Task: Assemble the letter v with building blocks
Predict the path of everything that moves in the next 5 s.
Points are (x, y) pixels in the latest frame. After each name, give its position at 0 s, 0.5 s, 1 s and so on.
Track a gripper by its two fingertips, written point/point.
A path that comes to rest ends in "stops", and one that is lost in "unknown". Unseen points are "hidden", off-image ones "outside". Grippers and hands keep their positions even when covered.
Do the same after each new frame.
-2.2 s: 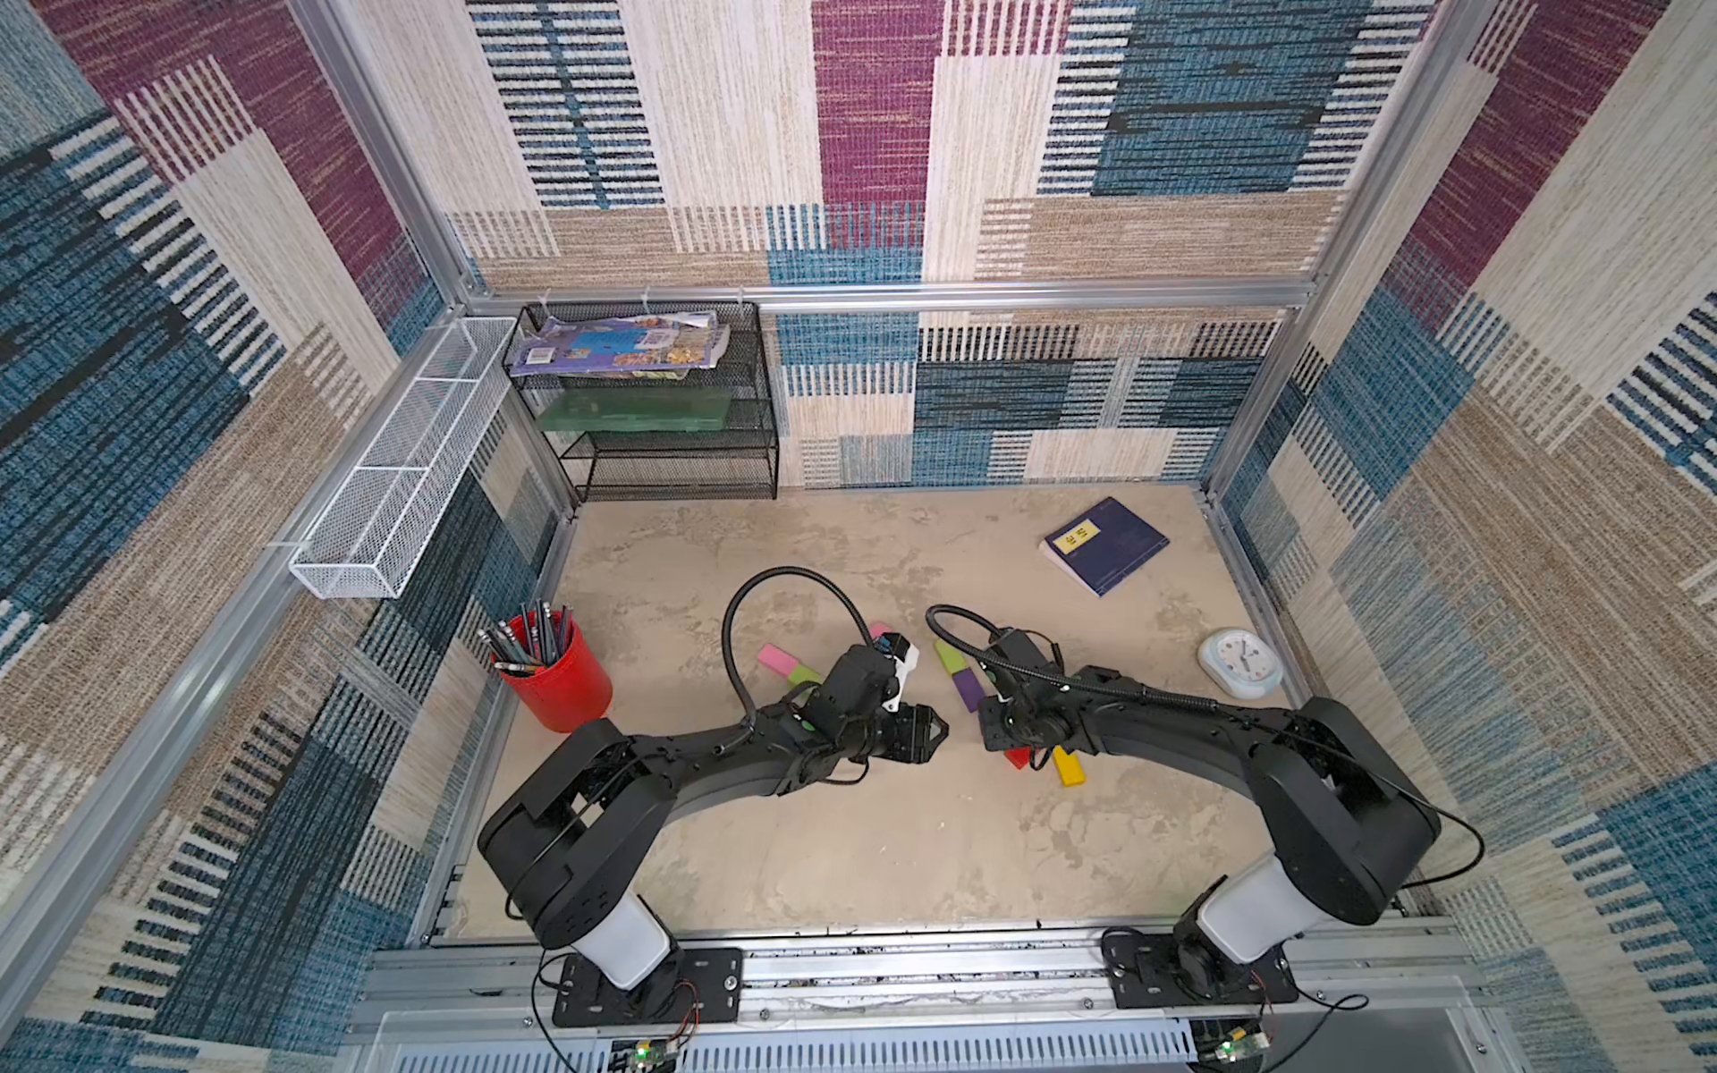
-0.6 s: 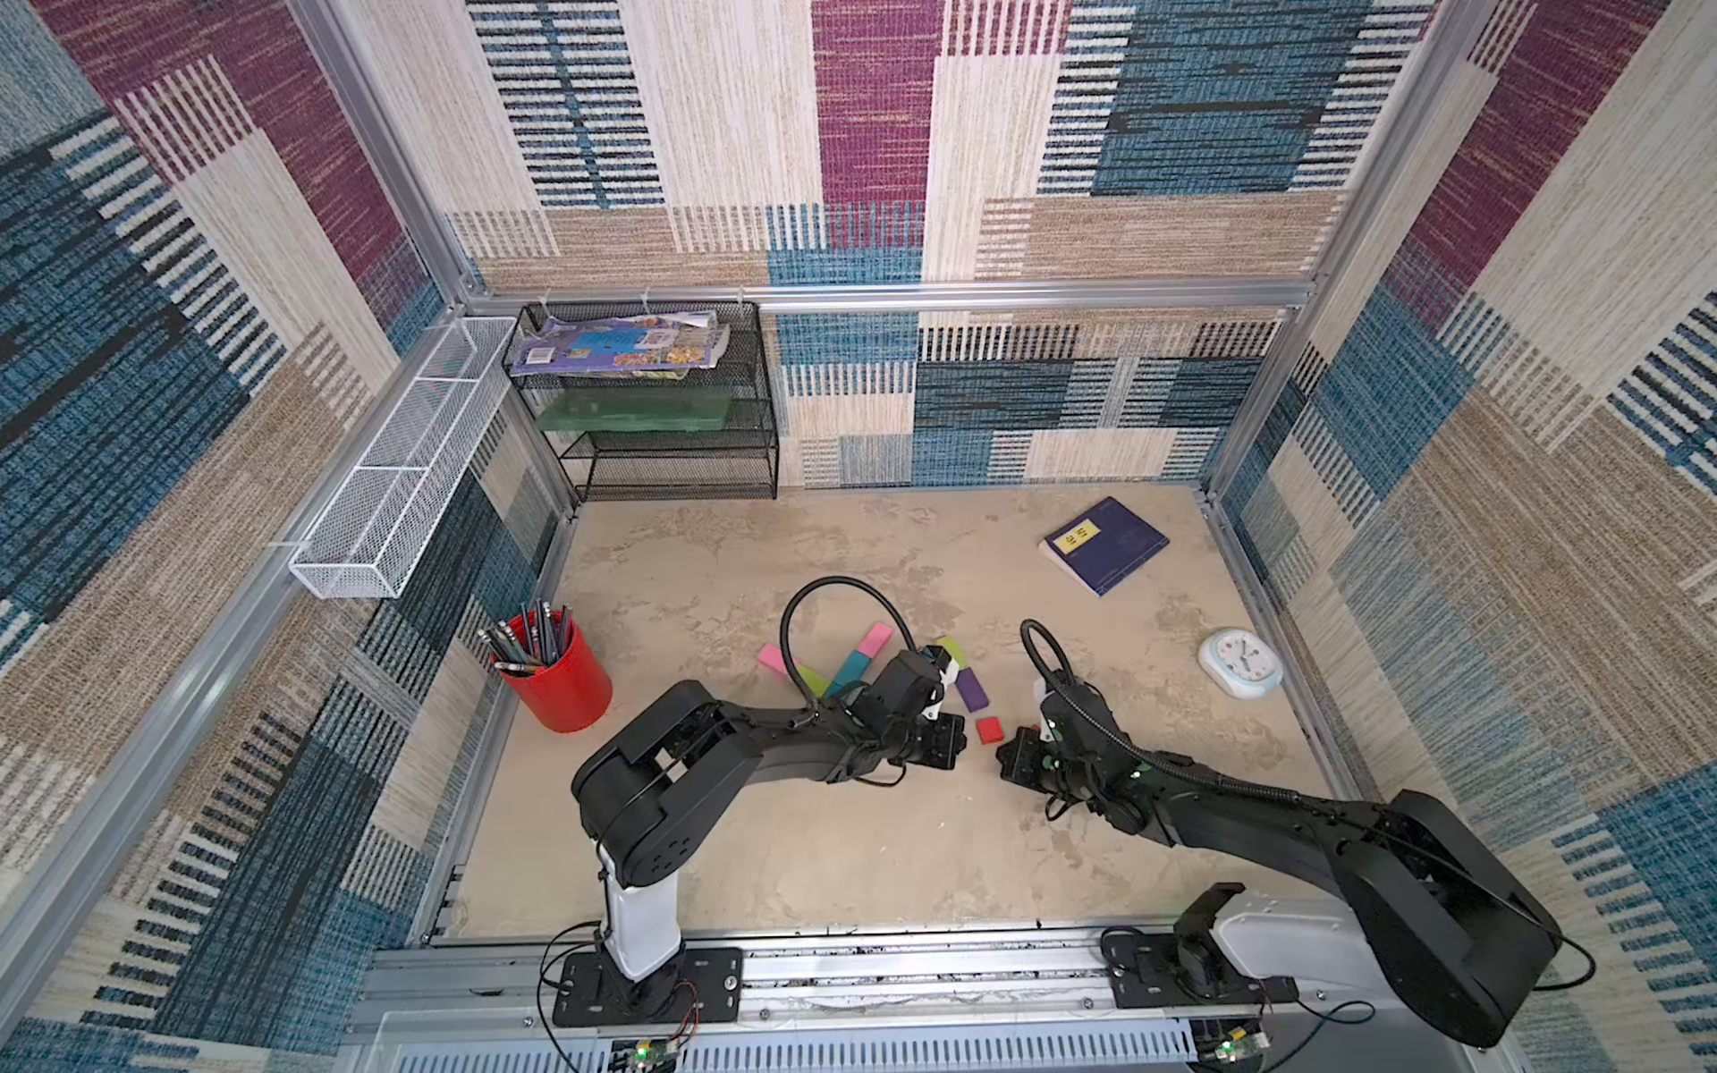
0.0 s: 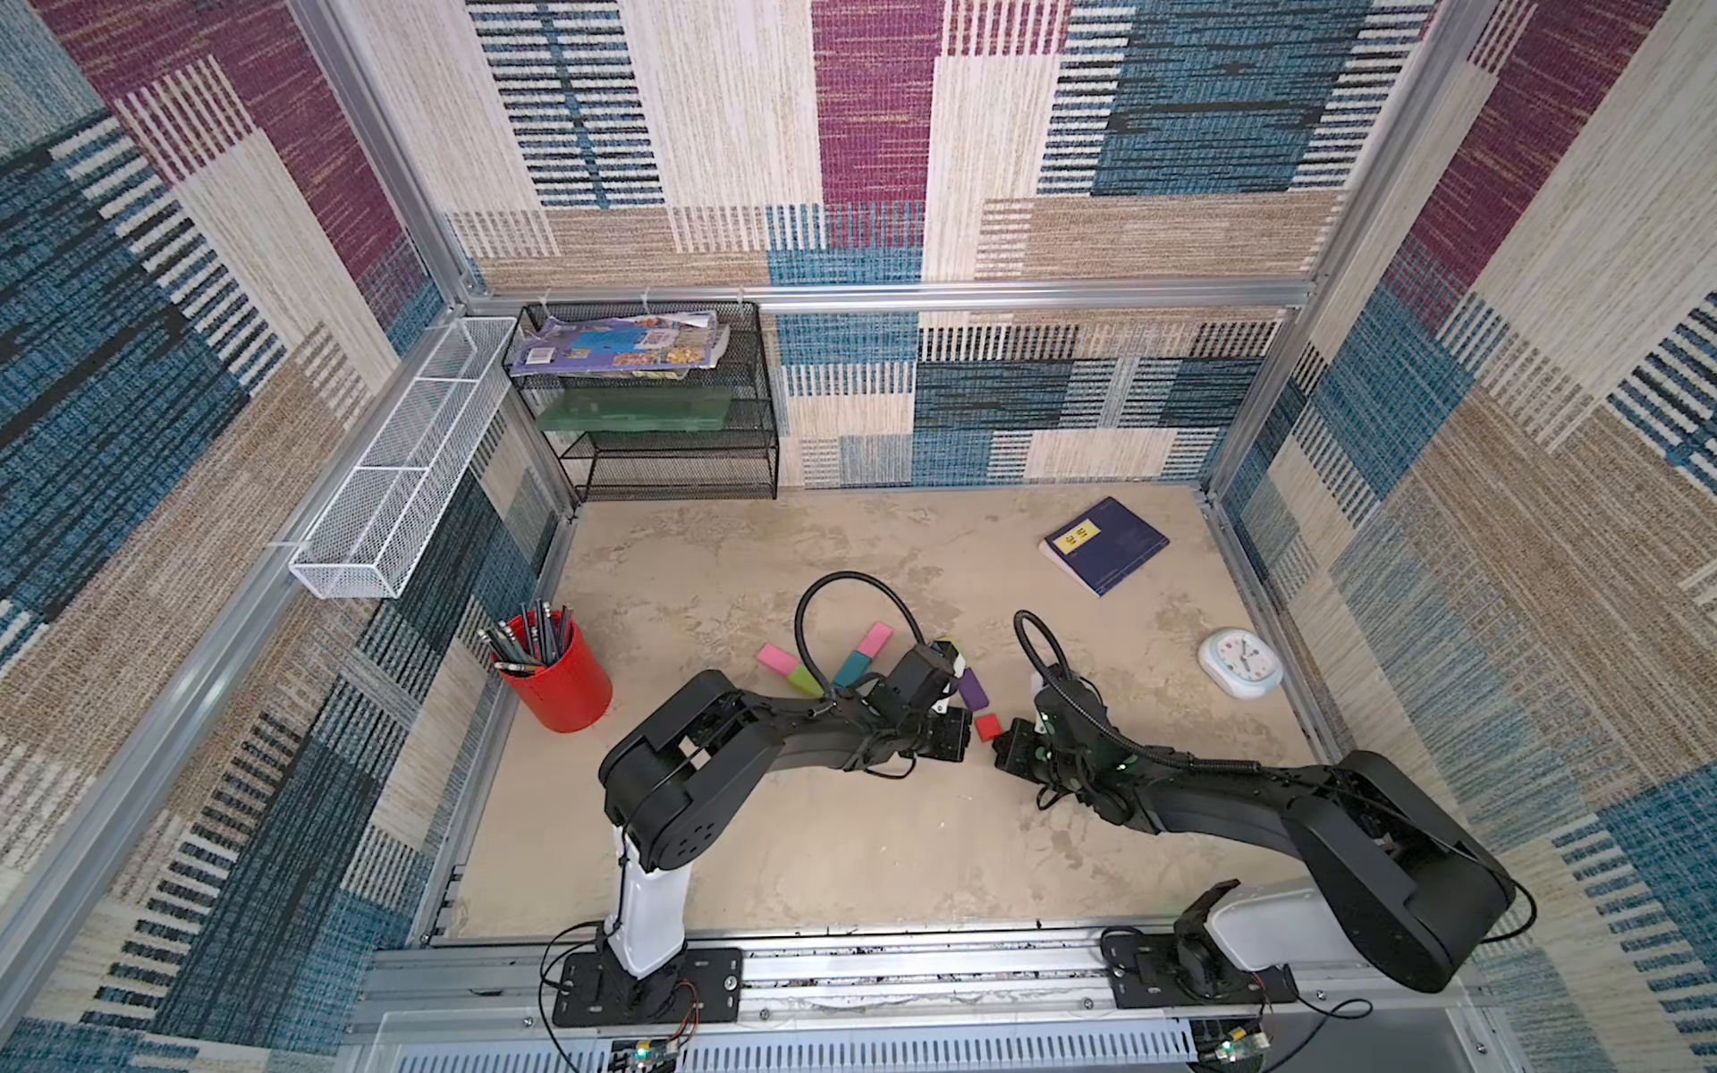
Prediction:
robot's left gripper: (968, 738)/(969, 738) (971, 734)/(972, 734) (972, 731)/(972, 731) (971, 730)/(971, 730) (971, 729)/(971, 729) (968, 726)/(969, 726) (971, 723)/(971, 723) (957, 726)/(971, 730) (940, 720)/(978, 734) (922, 707)/(962, 721) (913, 703)/(953, 717)
robot's right gripper: (996, 743)/(997, 744) (996, 738)/(997, 738) (995, 735)/(996, 736) (993, 732)/(994, 732) (996, 732)/(997, 733) (995, 730)/(995, 731) (994, 730)/(995, 730) (990, 709)/(1025, 721) (1024, 739)/(1067, 756) (1005, 740)/(1048, 756) (1005, 738)/(1040, 750)

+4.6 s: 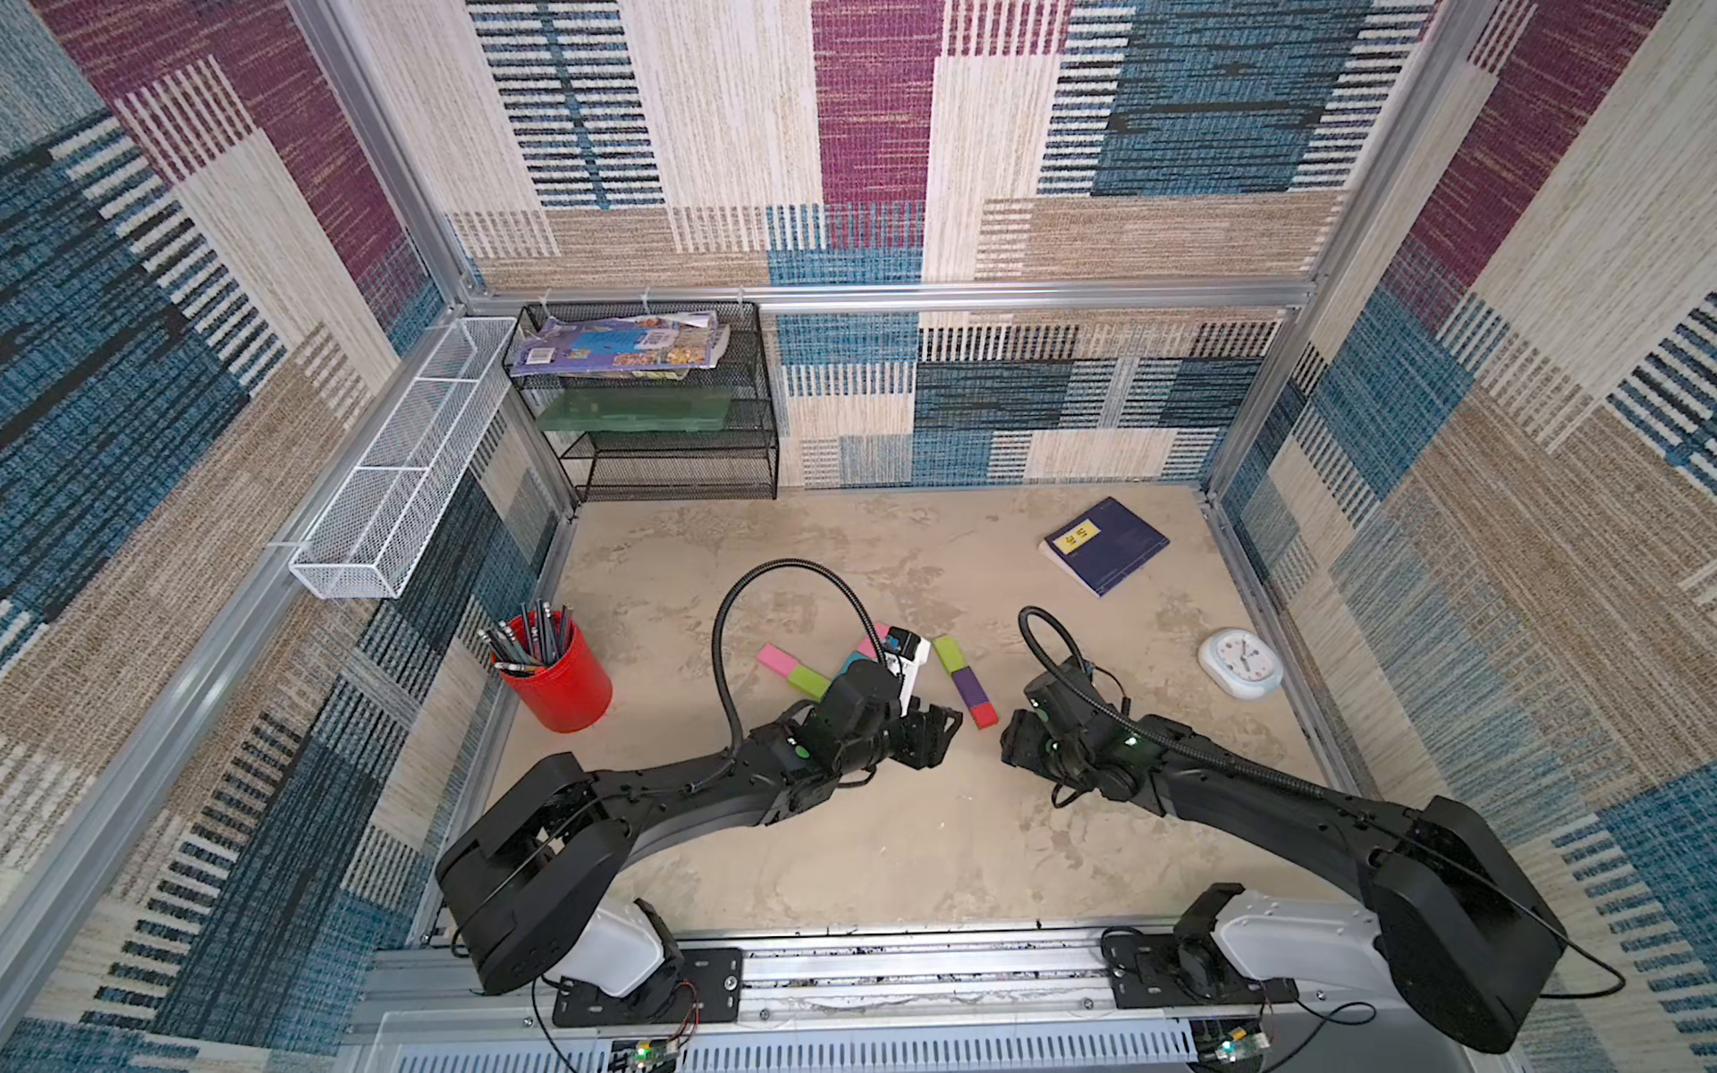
robot's left gripper: (921, 703)/(961, 718) (913, 704)/(953, 719) (911, 707)/(951, 720) (910, 708)/(950, 721) (912, 712)/(951, 725) (915, 714)/(953, 727) (914, 714)/(953, 727) (939, 683)/(975, 696) (1002, 680)/(1003, 681) (1001, 693)/(1001, 693) (1007, 695)/(1008, 695)
robot's right gripper: (1004, 738)/(1047, 754) (1005, 740)/(1040, 752) (1010, 748)/(1047, 761) (1018, 742)/(1050, 753) (1027, 740)/(1045, 747) (1028, 706)/(1046, 713) (1018, 706)/(1036, 712) (1007, 688)/(1045, 706) (1056, 718)/(1058, 719) (1038, 717)/(1040, 718) (1027, 713)/(1028, 714)

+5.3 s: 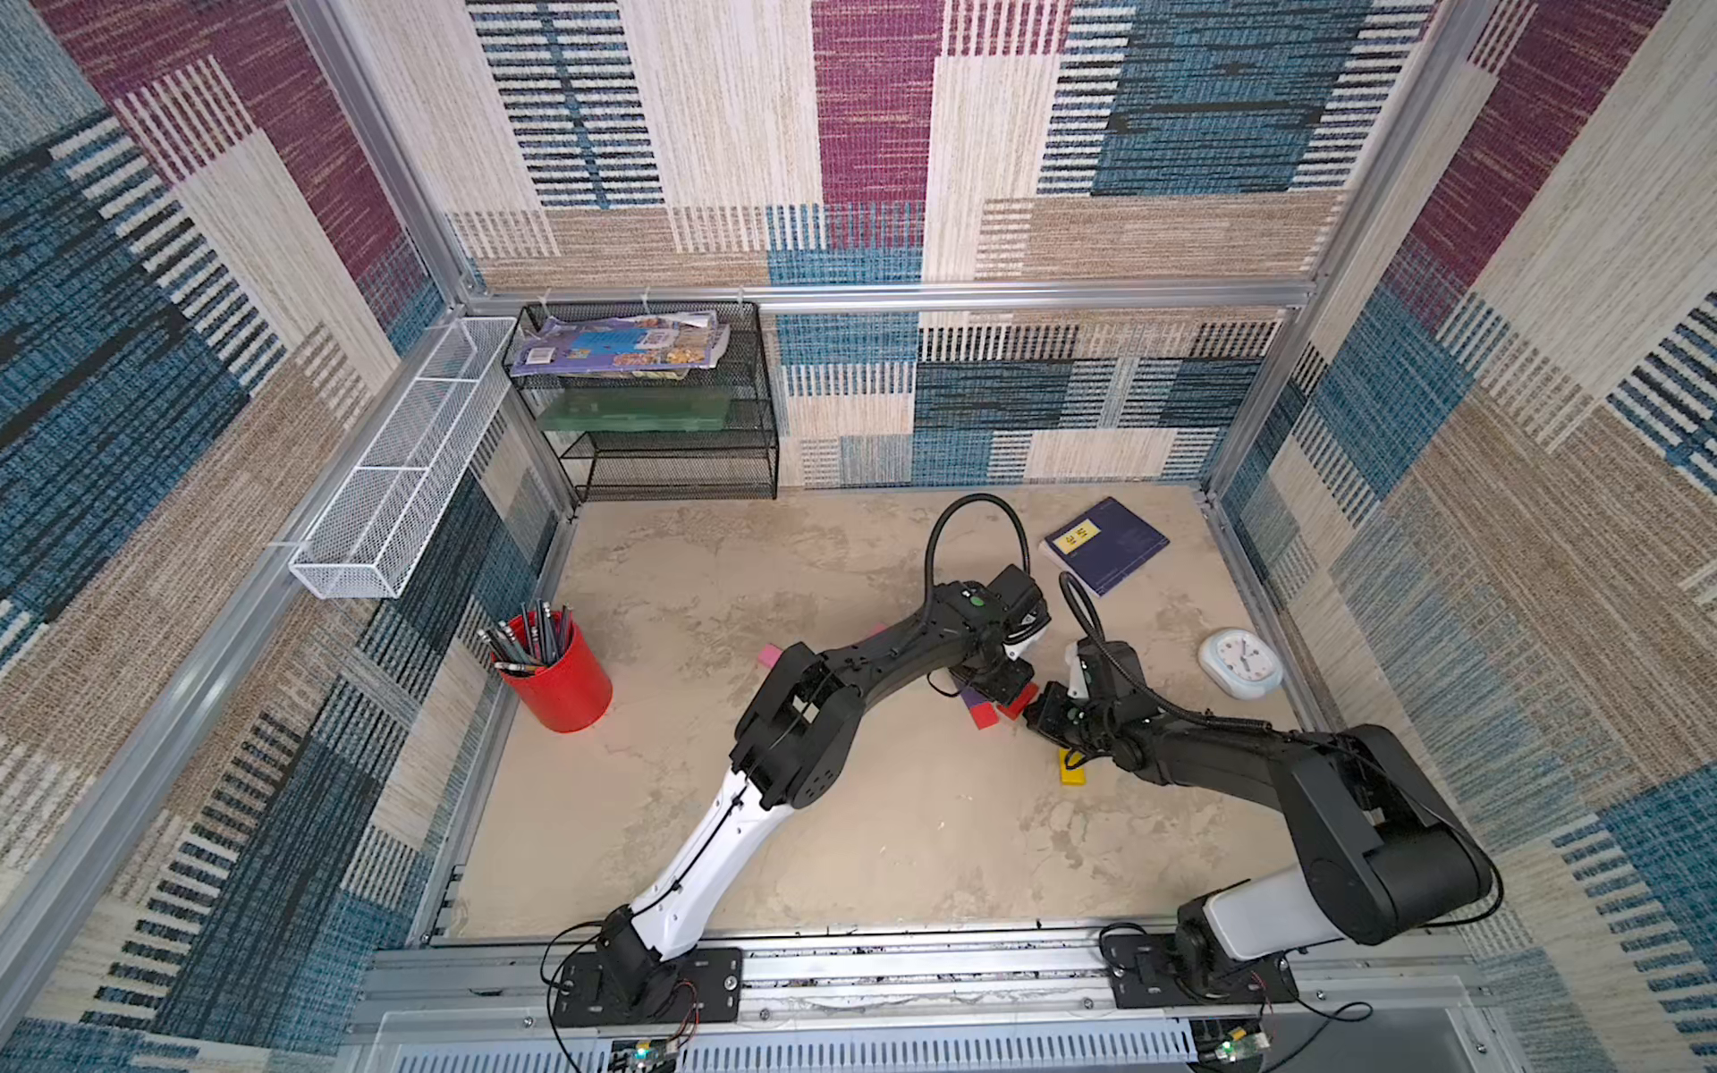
robot's left gripper: (1007, 697)/(1007, 697) (1006, 699)/(1007, 699) (992, 663)/(994, 664) (935, 727)/(935, 727) (956, 725)/(957, 725) (966, 722)/(967, 722) (970, 721)/(970, 721) (965, 721)/(966, 721) (965, 721)/(965, 721) (961, 730)/(961, 731) (964, 736)/(964, 736)
robot's right gripper: (1023, 712)/(1025, 713) (1021, 718)/(1022, 718) (1027, 702)/(1029, 703) (1049, 685)/(1052, 686) (1040, 685)/(1042, 686) (1041, 693)/(1042, 694) (1037, 703)/(1039, 704) (1024, 718)/(1026, 718) (1009, 717)/(1010, 718) (1001, 667)/(1003, 667) (991, 684)/(993, 685)

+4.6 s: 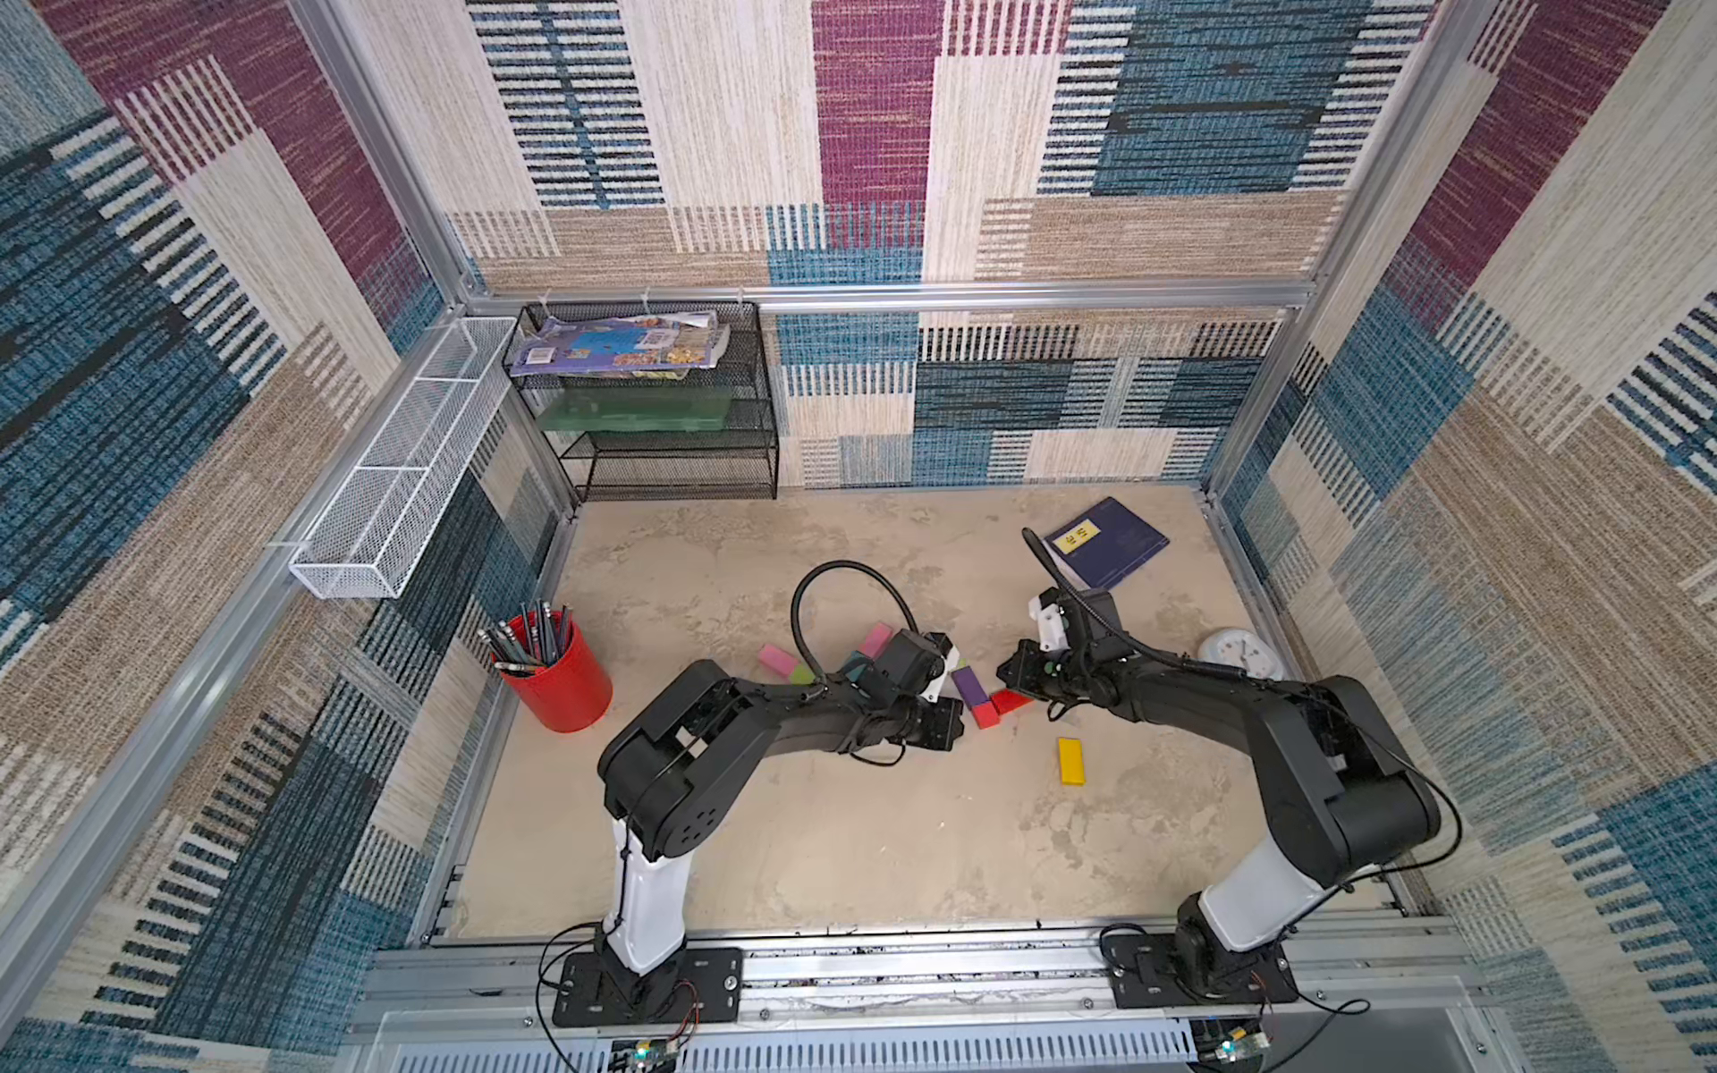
robot's right gripper: (996, 672)/(998, 673) (992, 684)/(994, 685) (1028, 667)/(1030, 668) (1032, 683)/(1034, 684) (1035, 691)/(1038, 692) (1044, 700)/(1047, 702) (1039, 730)/(1042, 732) (1021, 731)/(1023, 733) (1014, 723)/(1016, 724) (1015, 722)/(1018, 723) (1039, 718)/(1042, 720)

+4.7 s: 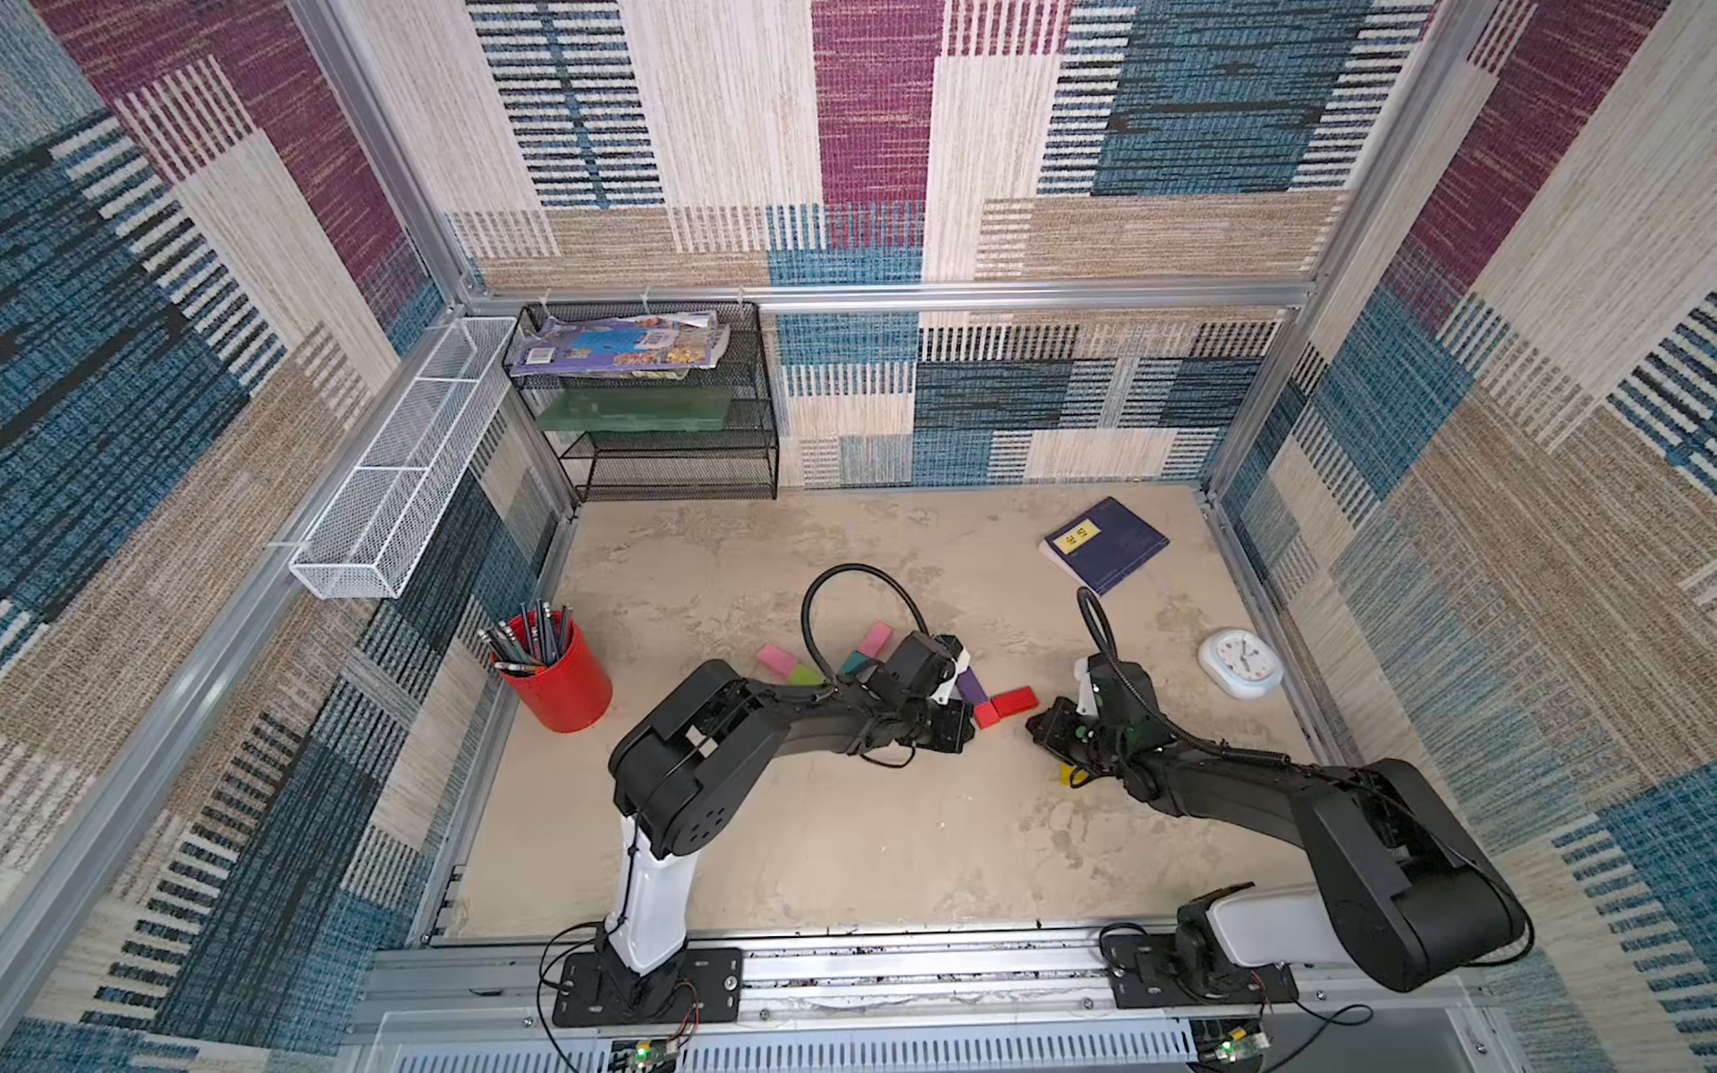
robot's left gripper: (971, 734)/(971, 734) (971, 734)/(971, 734) (970, 734)/(971, 734) (969, 735)/(970, 735) (970, 734)/(971, 734) (971, 733)/(971, 733) (970, 734)/(971, 734) (971, 732)/(971, 732) (958, 735)/(959, 735) (929, 727)/(954, 733) (924, 713)/(958, 721)
robot's right gripper: (1029, 723)/(1031, 725) (1034, 713)/(1037, 715) (1028, 711)/(1034, 714) (1039, 680)/(1049, 683) (1028, 670)/(1029, 670) (1032, 679)/(1033, 679) (1027, 686)/(1028, 687) (1041, 684)/(1044, 686) (1055, 718)/(1073, 725) (1047, 738)/(1089, 752) (1041, 740)/(1081, 750)

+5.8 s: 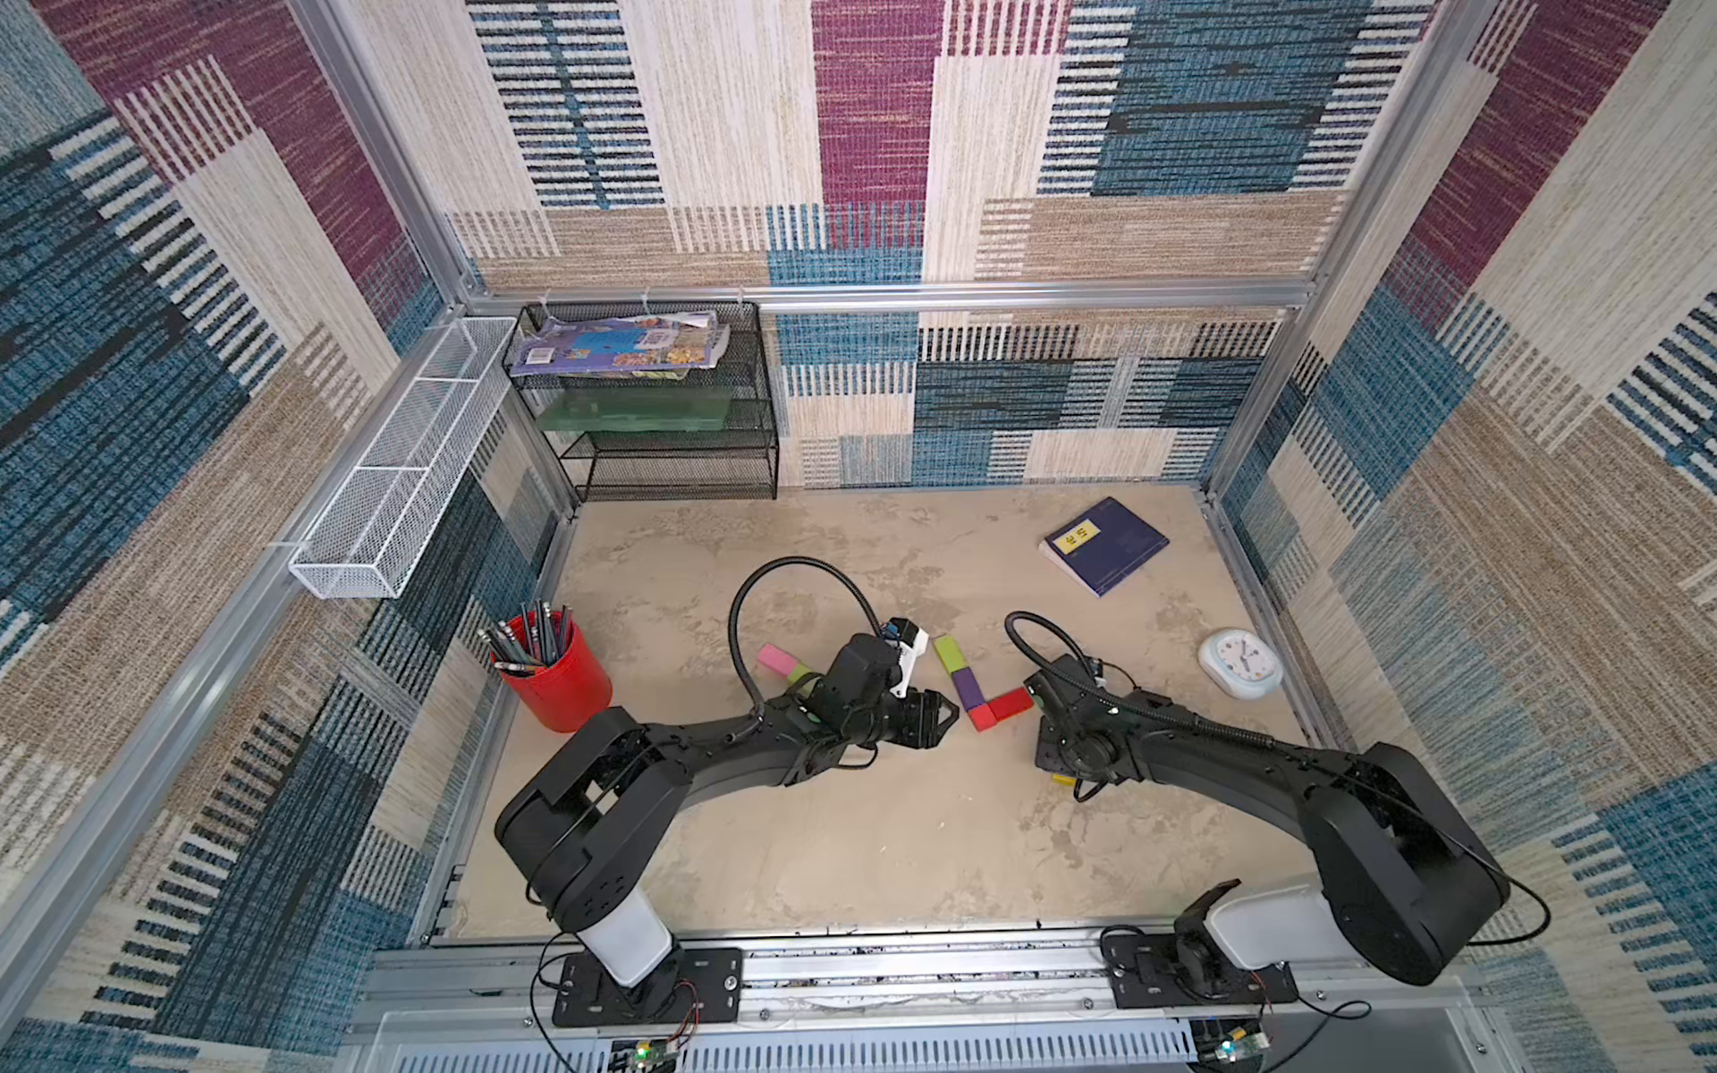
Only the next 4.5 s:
yellow block: (1065, 762) (1063, 712) (1055, 693) stops
robot's left gripper: (927, 706)/(959, 713) (929, 704)/(960, 711) (935, 699)/(965, 707) (955, 676)/(984, 686) (973, 668)/(986, 673) (938, 691)/(951, 696) (921, 729)/(925, 730) (959, 727)/(959, 727) stops
robot's right gripper: (1059, 756)/(1072, 759) (1059, 694)/(1077, 699) (1048, 681)/(1065, 685) (1047, 669)/(1082, 685) (1076, 692)/(1077, 693) (1061, 694)/(1062, 694) (1065, 675)/(1066, 675) stops

